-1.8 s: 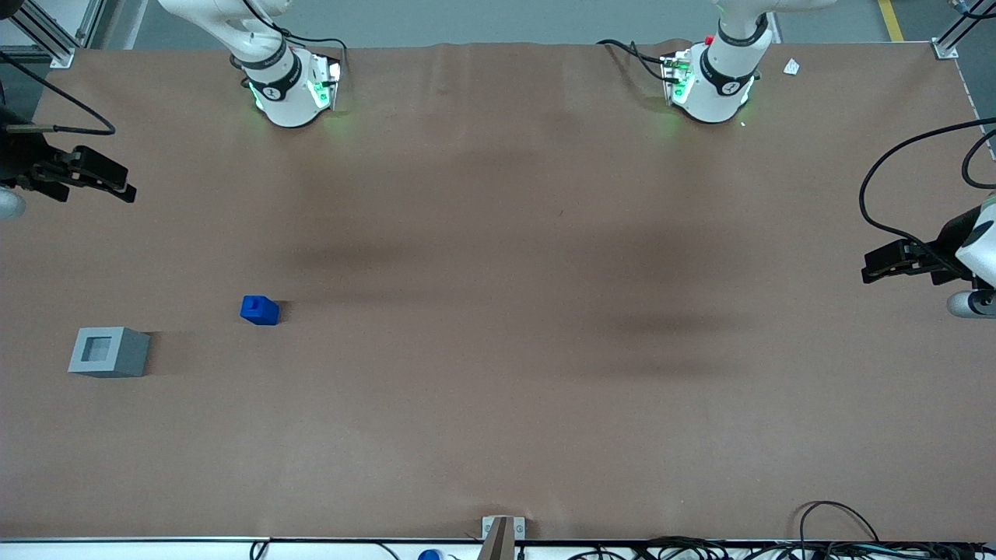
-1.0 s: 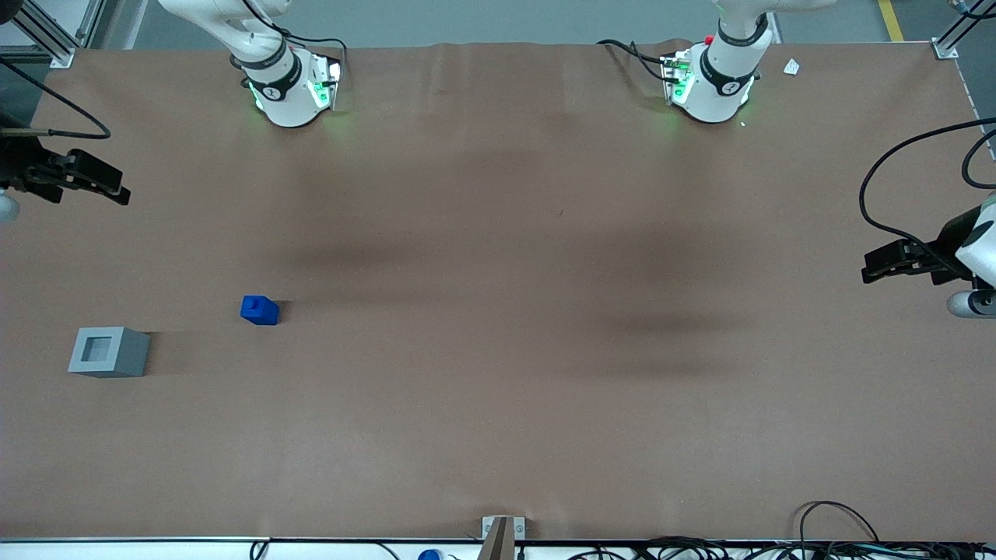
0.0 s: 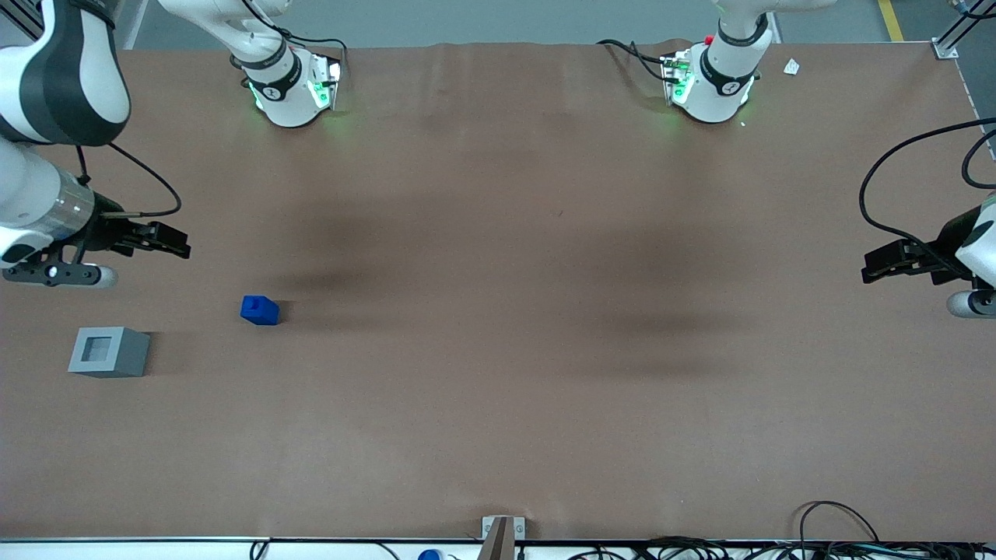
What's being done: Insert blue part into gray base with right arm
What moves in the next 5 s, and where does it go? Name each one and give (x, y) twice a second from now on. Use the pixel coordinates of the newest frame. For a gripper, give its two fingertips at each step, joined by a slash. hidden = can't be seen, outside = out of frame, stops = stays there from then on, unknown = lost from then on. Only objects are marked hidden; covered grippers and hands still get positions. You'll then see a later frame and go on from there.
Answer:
blue block part: (260, 310) (260, 310) (260, 310) (260, 310) (260, 310) (260, 310) (260, 311) (218, 315) (159, 321) (109, 331) (97, 339)
gripper: (135, 251)/(186, 253) (166, 274)/(213, 276) (189, 288)/(233, 290) (205, 293)/(248, 294) (225, 302)/(265, 303) (240, 305)/(272, 306) (247, 306)/(268, 307) (223, 306)/(245, 308) (140, 316)/(163, 320) (89, 325)/(112, 331) (81, 336)/(104, 339)

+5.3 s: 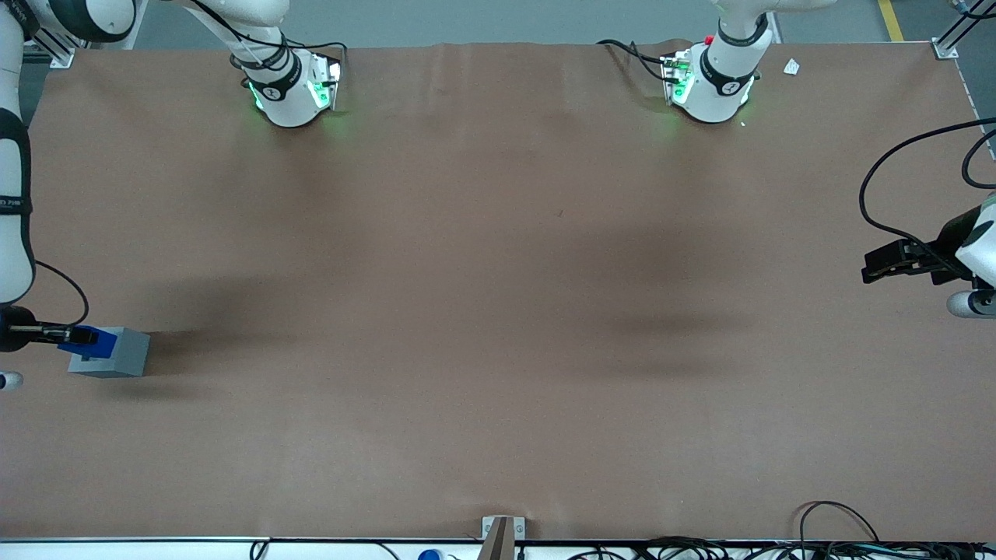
gripper: (73, 336)/(97, 338) (68, 335)/(92, 336) (67, 341)/(91, 340) (64, 341)/(88, 341) (67, 341)/(91, 340) (71, 342)/(95, 341) (59, 340)/(98, 339) (47, 337)/(92, 335) (24, 281)/(76, 282) (66, 233)/(123, 237) (76, 187)/(132, 191)

